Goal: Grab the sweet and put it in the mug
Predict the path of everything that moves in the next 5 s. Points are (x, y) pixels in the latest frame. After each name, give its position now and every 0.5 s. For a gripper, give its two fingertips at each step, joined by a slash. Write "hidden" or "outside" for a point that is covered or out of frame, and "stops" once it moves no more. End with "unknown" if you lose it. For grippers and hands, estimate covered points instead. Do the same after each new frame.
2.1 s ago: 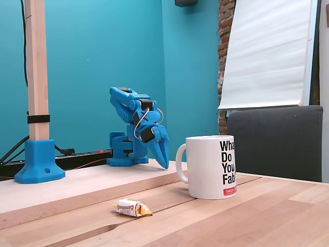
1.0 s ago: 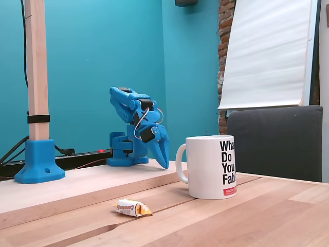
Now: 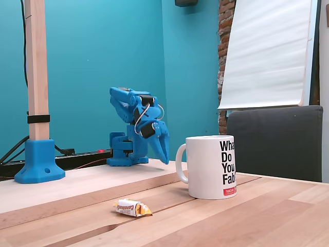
blue robot gripper: (166, 164)/(168, 164) (161, 135)/(163, 135) (150, 130)/(152, 130) (144, 130)/(147, 130) (148, 126)/(150, 126) (141, 123)/(143, 123) (129, 117)/(131, 117) (128, 125)/(131, 125) (127, 145)/(130, 145) (126, 150)/(129, 150) (127, 157)/(130, 158)

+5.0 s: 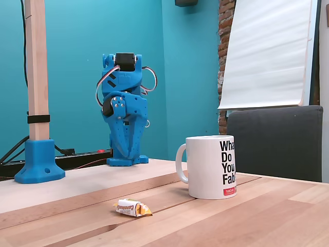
blue robot gripper: (127, 157)/(130, 158) (127, 160)/(130, 160) (126, 167)/(129, 168) (130, 177)/(133, 179) (140, 180)/(143, 182) (141, 182)/(144, 184) (141, 184)/(144, 186) (120, 184)/(144, 186) (109, 184)/(144, 188) (107, 189)/(145, 192) (106, 193)/(145, 196)

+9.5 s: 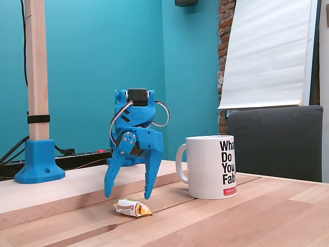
blue robot gripper: (107, 197)/(147, 199) (111, 197)/(150, 198) (115, 197)/(154, 198) (115, 197)/(154, 198) (115, 197)/(154, 198) (115, 197)/(154, 198) (115, 197)/(154, 198) (115, 197)/(154, 198) (115, 197)/(154, 198) (129, 188)/(166, 190) (139, 186)/(175, 188)

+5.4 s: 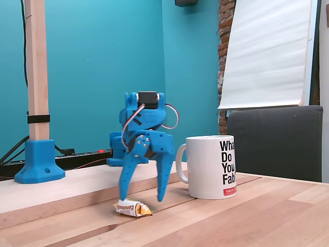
white and yellow wrapped sweet: (133, 208) (133, 208) (133, 207) (133, 207) (135, 206) (142, 201) (149, 195) (163, 187) (172, 145) (190, 128) (210, 121)
blue robot gripper: (122, 200)/(160, 201) (117, 204)/(155, 204) (117, 210)/(155, 210) (117, 210)/(155, 210) (119, 209)/(155, 209) (129, 205)/(156, 204) (139, 201)/(156, 200) (153, 192)/(167, 190) (163, 150)/(175, 147) (182, 133)/(192, 130) (205, 124)/(212, 122)

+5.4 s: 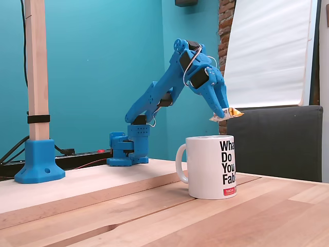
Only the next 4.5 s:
white and yellow wrapped sweet: (227, 114) (228, 114) (229, 115) (222, 124) (210, 131) (194, 132) (204, 131) (206, 128) (206, 128) hidden
blue robot gripper: (223, 118)/(227, 115) (225, 118)/(229, 115) (227, 118)/(230, 115) (219, 127)/(223, 125) (207, 134)/(212, 133) (189, 136)/(196, 135) (200, 135)/(206, 134) (201, 132)/(207, 131) (202, 131)/(207, 130) (194, 129)/(207, 131)

